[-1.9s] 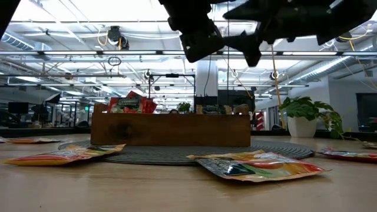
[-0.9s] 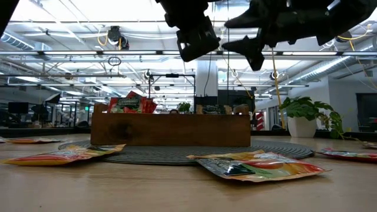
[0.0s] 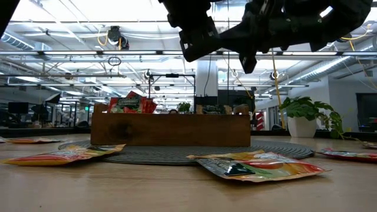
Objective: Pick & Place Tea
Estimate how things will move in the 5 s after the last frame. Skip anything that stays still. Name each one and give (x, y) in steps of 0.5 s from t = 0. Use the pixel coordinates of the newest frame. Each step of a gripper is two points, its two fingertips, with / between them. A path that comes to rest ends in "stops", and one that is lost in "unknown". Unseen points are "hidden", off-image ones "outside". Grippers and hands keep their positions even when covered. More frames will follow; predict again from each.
beige tea packet: hidden hidden (210, 48) (221, 51) (233, 71) (229, 90) (227, 99) (229, 109) (224, 113) (219, 117) (214, 121)
robot's left gripper: (206, 42)/(207, 45) (202, 45)/(211, 54) (173, 4)/(191, 13) outside outside outside outside outside outside outside outside
robot's right gripper: (217, 40)/(217, 42) (217, 39)/(217, 39) (220, 40)/(220, 40) (230, 41)/(230, 41) (238, 59)/(238, 59) (233, 80)/(233, 80) (233, 84)/(233, 84) (232, 96)/(232, 96) (228, 93)/(223, 95) (210, 71)/(205, 75) (212, 48)/(205, 56)

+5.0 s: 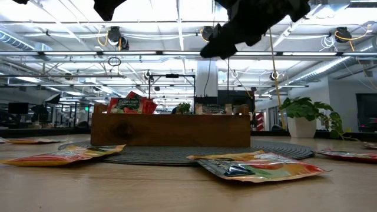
beige tea packet: (214, 121) (214, 121) (214, 121) (214, 121) (214, 121) (214, 121) (217, 121) (225, 121) stops
beige tea packet: (0, 140) (0, 140) (0, 140) (0, 140) (0, 140) (1, 138) (8, 137) (26, 141) (34, 144) stops
wooden tea box: (171, 128) (171, 128) (171, 128) (171, 128) (171, 128) (171, 128) (175, 128) (185, 128) (188, 128) stops
robot's left gripper: outside (113, 43)/(105, 12) (9, 89)/(30, 85) outside outside outside outside (5, 148)/(6, 148) outside/(4, 149) (38, 119)/(50, 113) (36, 146)/(53, 147)
robot's right gripper: (212, 48)/(205, 56) (234, 33)/(227, 40) (264, 16)/(257, 23) (269, 17)/(261, 24) stops

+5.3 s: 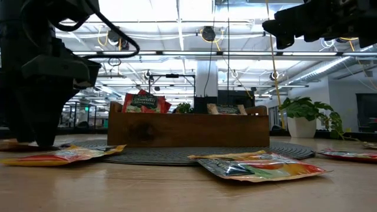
beige tea packet: (34, 146) (27, 147) (5, 153) (8, 154) (8, 154) (13, 152) (18, 151) (18, 151) (8, 153) stops
robot's left gripper: (32, 151)/(49, 152) (22, 154)/(29, 154) (13, 153)/(14, 153) (38, 102)/(38, 80) (1, 124)/outside outside outside (16, 147)/outside (30, 133)/(7, 142) (33, 133)/(16, 134) (15, 149)/outside

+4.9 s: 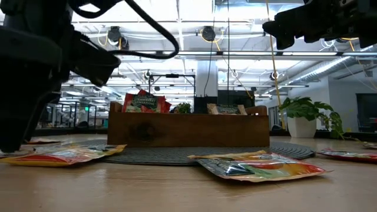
beige tea packet: (6, 153) (11, 151) (25, 134) (45, 106) (126, 58) (145, 59) (159, 58) (160, 57) (170, 58) (211, 68) (241, 89)
robot's left gripper: (20, 145)/(4, 155) (7, 162)/outside outside (10, 141)/(9, 142) (123, 68)/(123, 69) (143, 68)/(142, 70) (159, 63)/(158, 64) (163, 62)/(163, 63) (165, 62)/(168, 66) (151, 17)/(149, 4) outside
robot's right gripper: (271, 16)/(262, 23) (271, 16)/(262, 23) (271, 16)/(262, 23) (269, 17)/(261, 25) (223, 21)/(218, 30) (186, 33)/(181, 48) (169, 43)/(166, 57) (167, 48)/(166, 55) (168, 55)/(168, 55) (219, 65)/(219, 65) (236, 80)/(236, 80)

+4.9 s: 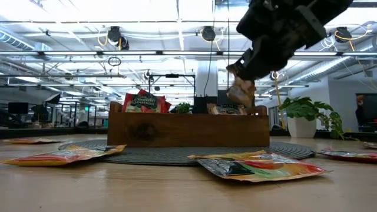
beige tea packet: (242, 87) (238, 97) (237, 104) (236, 107) (233, 111) (230, 114) (227, 117) stops
robot's left gripper: outside outside outside (145, 3)/outside (144, 3)/outside (145, 5)/outside (145, 5)/outside (140, 10)/outside (23, 82)/(11, 68) outside outside
robot's right gripper: (239, 75)/(239, 75) (232, 87)/(232, 87) (232, 93)/(232, 93) (234, 90)/(228, 94) (231, 64)/(227, 67) (235, 100)/(235, 100) (233, 108)/(233, 108) (229, 47)/(229, 47) outside outside outside

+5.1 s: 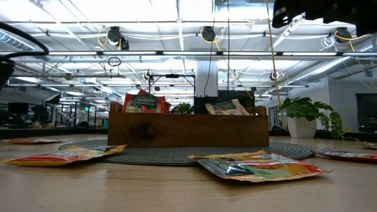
beige tea packet: hidden hidden (49, 75) (122, 49) (148, 40) (161, 30) (180, 14) (186, 16) (189, 15) (192, 14) (194, 13)
robot's left gripper: outside outside (26, 96)/(26, 96) (131, 64)/(131, 64) (157, 49)/(157, 50) (166, 34)/(166, 34) (182, 19)/(182, 20) (186, 22)/(186, 23) (191, 20)/(191, 22) outside/(194, 11) outside
robot's right gripper: outside outside (256, 1)/(256, 1) (220, 28)/(214, 34) (197, 23)/(194, 38) (198, 20)/(195, 35) (198, 18)/(195, 32) (199, 9)/(195, 24) (197, 16)/(196, 17) (197, 13)/(197, 13) (211, 13)/(211, 13)

